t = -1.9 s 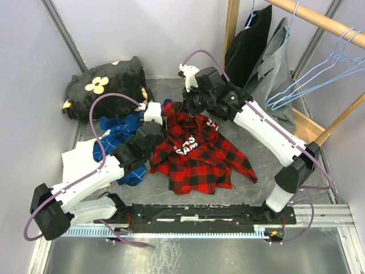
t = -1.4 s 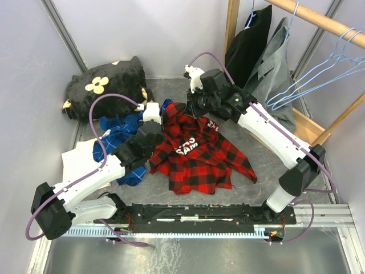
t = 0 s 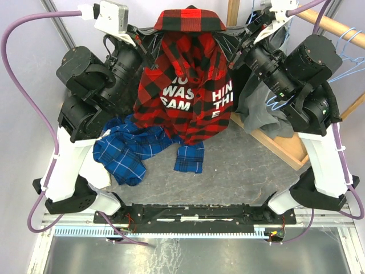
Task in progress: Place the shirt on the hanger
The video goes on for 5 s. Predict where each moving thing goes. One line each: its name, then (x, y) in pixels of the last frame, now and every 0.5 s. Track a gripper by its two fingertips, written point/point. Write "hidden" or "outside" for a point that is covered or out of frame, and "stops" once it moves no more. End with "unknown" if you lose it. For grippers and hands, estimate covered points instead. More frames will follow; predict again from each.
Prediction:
red plaid shirt: (186, 79) (190, 97) (188, 147) (188, 152) stops
left gripper: (161, 29)/(161, 33) (161, 46)/(161, 48) (169, 120)/(169, 123) (164, 127)/(164, 130) (164, 127)/(164, 130) (164, 127)/(164, 130) (163, 126)/(163, 136) (162, 129)/(162, 142) (161, 133)/(161, 149) (161, 141)/(162, 156) (164, 146)/(165, 155)
right gripper: (214, 31)/(215, 35) (212, 44)/(213, 47) (199, 113)/(202, 116) (193, 121)/(198, 131) (195, 119)/(202, 134) (198, 118)/(206, 135) (203, 125)/(206, 130) stops

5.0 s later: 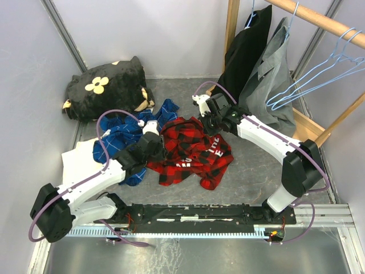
red plaid shirt: (188, 152) (188, 122) (188, 92) (191, 88) (193, 144) (196, 154) stops
left gripper: (164, 146)/(165, 155) (151, 100)/(152, 107) (139, 54)/(139, 59) (136, 40)/(137, 43) (156, 110)/(156, 114) (154, 131)/(154, 136) (156, 124)/(157, 144) (154, 123)/(155, 145) (153, 122)/(154, 145) (152, 124)/(154, 147) (153, 126)/(155, 149)
right gripper: (203, 125)/(206, 130) (220, 87)/(222, 91) (237, 49)/(238, 53) (245, 38)/(246, 41) (214, 100)/(215, 104) (208, 123)/(210, 129) (210, 115)/(214, 136) (218, 114)/(224, 139) (239, 93)/(246, 113) (266, 71)/(271, 91) (295, 65)/(304, 76)

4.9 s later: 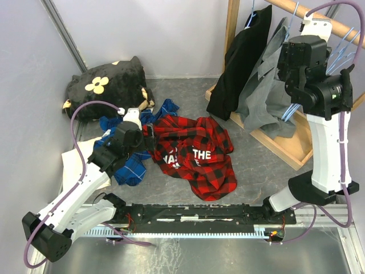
light blue wire hanger: (323, 78) (323, 78) (322, 78) (321, 77) (318, 74) (327, 75) (322, 88) (309, 120) (257, 131) (215, 143) (202, 147)
light blue wire hanger: (328, 79) (328, 80) (328, 80) (328, 80) (329, 80) (331, 82) (332, 85) (328, 85) stops
left gripper: (152, 126)/(154, 149) (156, 126)/(157, 150) (159, 123)/(160, 146) (159, 123)/(160, 146) (156, 124)/(158, 147) (155, 126)/(157, 149) (153, 126)/(156, 148) (147, 126)/(149, 147) (140, 124)/(140, 145) (144, 130)/(138, 151) (152, 132)/(156, 151)
right gripper: (291, 64)/(297, 83) (309, 67)/(326, 55) (311, 70)/(327, 57) (311, 70)/(322, 64) (310, 75)/(314, 75) (316, 83)/(319, 84) (314, 104)/(316, 107) (313, 131)/(315, 134) (266, 133)/(268, 135) (224, 139)/(224, 141) (209, 143)/(210, 146)

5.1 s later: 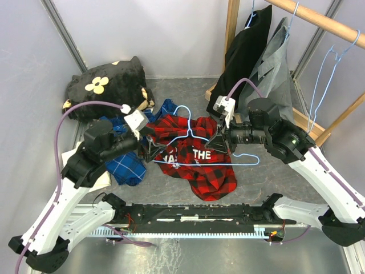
light blue wire hanger: (198, 148) (197, 151) (197, 147) (196, 144) (196, 145) (195, 148) (194, 151) (193, 156) (211, 145) (232, 140) (236, 138)
left gripper: (155, 132)/(161, 151) (168, 142)/(172, 150) (169, 144)/(171, 147) (169, 142)/(170, 144) (169, 142)/(170, 144) (170, 146)/(171, 148) (169, 149)/(170, 152) (169, 150)/(169, 152) (158, 134)/(167, 147) (159, 132)/(163, 153) (158, 137)/(160, 158)
right gripper: (206, 144)/(206, 147) (205, 147)/(206, 149) (209, 139)/(207, 145) (214, 131)/(209, 142) (214, 131)/(210, 143) (215, 130)/(213, 142) (214, 133)/(212, 144) (212, 147)/(211, 151) (228, 141)/(227, 144) (245, 138)/(244, 141) (248, 137)/(248, 140)

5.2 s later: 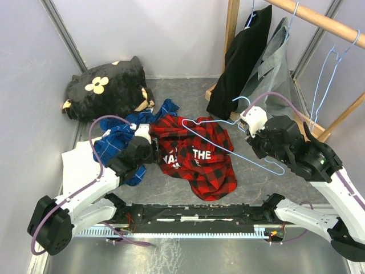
red plaid shirt: (194, 154) (194, 154) (194, 154) (193, 154) (192, 153) (192, 152) (193, 152) (192, 149) (189, 144) (190, 146) (191, 150)
light blue wire hanger: (234, 139) (229, 139) (225, 139) (218, 136) (205, 126) (195, 120) (193, 122) (192, 120) (192, 119) (197, 125) (200, 136)
left gripper: (157, 140)/(159, 160) (153, 148)/(153, 155) (157, 137)/(158, 141) (161, 127)/(161, 131) (167, 120)/(167, 123) (174, 115)/(174, 119) (182, 116)/(182, 120) (193, 117)/(190, 128) (194, 117)/(183, 140) (183, 126)/(170, 144) (177, 134)/(161, 148)
right gripper: (247, 138)/(246, 140) (244, 139)/(243, 142) (238, 139)/(237, 142) (227, 134)/(226, 137) (214, 126)/(214, 129) (208, 123)/(207, 126) (207, 126)/(207, 129) (205, 124)/(205, 127) (204, 125)/(203, 128) (207, 131)/(207, 134) (209, 142)/(209, 145)

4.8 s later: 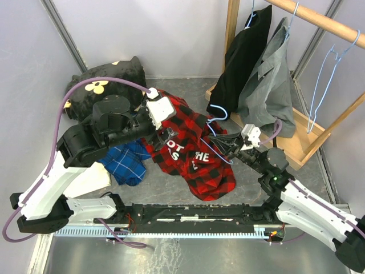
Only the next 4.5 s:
red plaid shirt: (190, 147) (193, 157) (194, 159) (193, 161) (191, 162) (190, 161) (188, 160) (186, 159) (185, 158) (183, 156)
light blue wire hanger: (200, 129) (201, 147) (201, 153) (200, 155) (194, 153) (185, 145) (178, 135) (176, 129) (177, 128) (169, 130)
left gripper: (176, 132)/(161, 147) (179, 142)/(162, 153) (183, 145)/(170, 155) (191, 146)/(185, 152) (190, 147)/(189, 151) (178, 147)/(177, 151) (164, 143)/(163, 146) (160, 138)/(159, 141) (161, 138)/(160, 140) (152, 141)/(151, 143)
right gripper: (209, 136)/(209, 139) (208, 154)/(208, 156) (207, 159)/(207, 161) (209, 155)/(209, 158) (228, 143)/(224, 148) (245, 137)/(234, 145) (232, 142)/(220, 151) (214, 142)/(205, 150) (205, 141)/(203, 143) (206, 121)/(205, 124)

